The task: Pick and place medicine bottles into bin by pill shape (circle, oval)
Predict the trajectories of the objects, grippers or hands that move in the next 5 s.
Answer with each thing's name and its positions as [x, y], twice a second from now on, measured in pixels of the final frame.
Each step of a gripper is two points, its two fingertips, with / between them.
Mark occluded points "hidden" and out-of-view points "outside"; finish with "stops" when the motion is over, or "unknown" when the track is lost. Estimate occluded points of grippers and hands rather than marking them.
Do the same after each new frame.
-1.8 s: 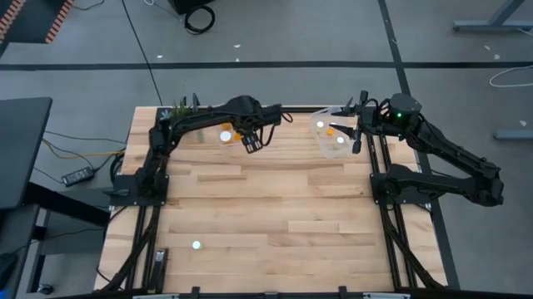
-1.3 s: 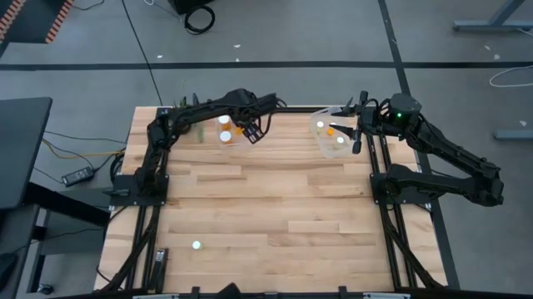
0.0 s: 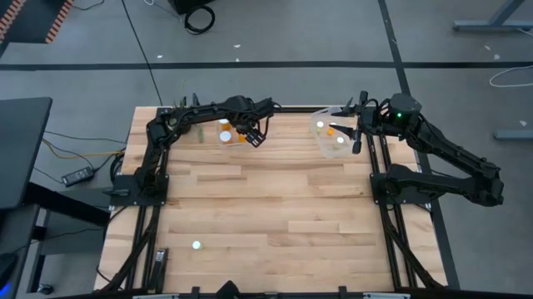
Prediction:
robot's left gripper: [242, 128]/[250, 136] [240, 128]/[249, 137] [245, 122]/[253, 132] [251, 158]/[255, 169] [246, 208]/[250, 221] [221, 229]/[227, 239] [200, 245]/[206, 253] [191, 258]/[198, 265] [184, 250]/[194, 258] [185, 248]/[196, 255] [192, 246]/[202, 254]

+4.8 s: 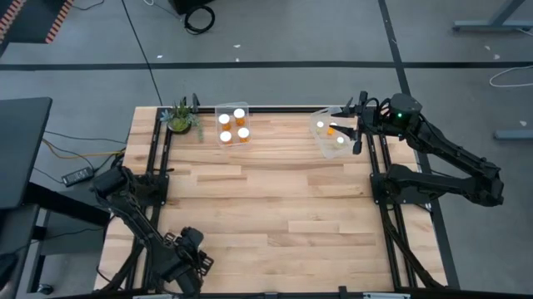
robot's left gripper: [188, 248]/[199, 255] [196, 244]/[204, 251] [198, 244]/[203, 249] [209, 235]/[213, 240] [232, 218]/[235, 223] [252, 195]/[255, 201] [270, 171]/[272, 177] [280, 166]/[282, 172] [270, 175]/[272, 181] [267, 173]/[269, 178] [261, 175]/[263, 181]

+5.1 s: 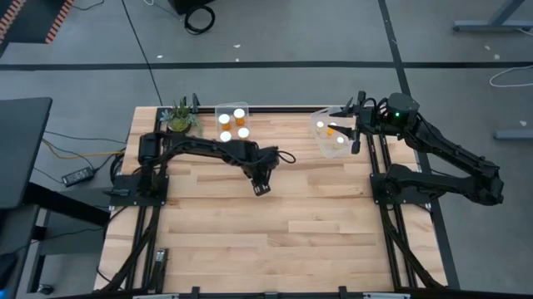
robot's left gripper: [261, 176]/[264, 181] [262, 175]/[265, 183] [260, 173]/[263, 185] [253, 164]/[256, 175] [250, 162]/[252, 171] [242, 159]/[244, 168] [238, 157]/[239, 166] [235, 156]/[237, 166] [226, 155]/[227, 166] [218, 157]/[220, 168] [215, 159]/[217, 170]
robot's right gripper: [328, 126]/[329, 115] [328, 126]/[329, 115] [325, 127]/[326, 117] [318, 131]/[318, 121] [304, 137]/[304, 127] [295, 149]/[295, 139] [282, 159]/[282, 150] [266, 170]/[267, 161] [253, 175]/[254, 166] [251, 180]/[252, 172] [253, 181]/[254, 171]

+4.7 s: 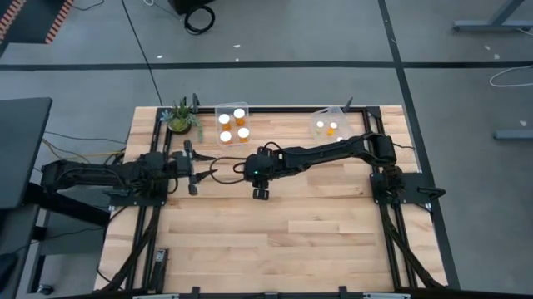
robot's right gripper: [251, 181]/[252, 172] [254, 180]/[256, 169] [258, 181]/[260, 171] [259, 182]/[261, 172] [261, 181]/[263, 174] [263, 178]/[264, 172] [265, 169]/[267, 162] [275, 155]/[278, 149] [289, 144]/[293, 138] [309, 136]/[314, 131] [320, 131]/[325, 126]

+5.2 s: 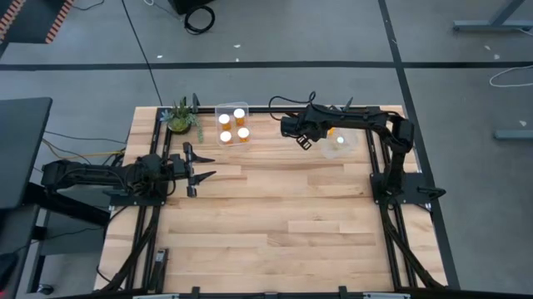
robot's right gripper: [321, 130]/[326, 125] [322, 130]/[328, 125] [324, 133]/[329, 128] [324, 136]/[329, 132] [323, 132]/[329, 128] [326, 137]/[332, 134] [324, 137]/[330, 134] [324, 138]/[330, 135] [324, 138]/[331, 135] [322, 137]/[329, 133] [320, 133]/[326, 129]

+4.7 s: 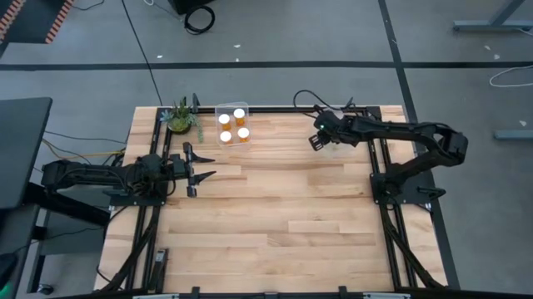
robot's left gripper: [215, 161]/[217, 171] [215, 161]/[217, 171] [215, 160]/[217, 171] [215, 161]/[217, 171] [215, 161]/[217, 171] [215, 160]/[216, 170] [212, 150]/[216, 159] [216, 162]/[217, 171] [210, 162]/[211, 171] stops
robot's right gripper: [321, 134]/[328, 131] [319, 133]/[325, 129] [316, 147]/[318, 142] [324, 150]/[325, 148] [330, 152]/[331, 150] [330, 155]/[330, 153] [329, 156]/[329, 154] [328, 157]/[328, 156] [328, 158]/[328, 157] stops

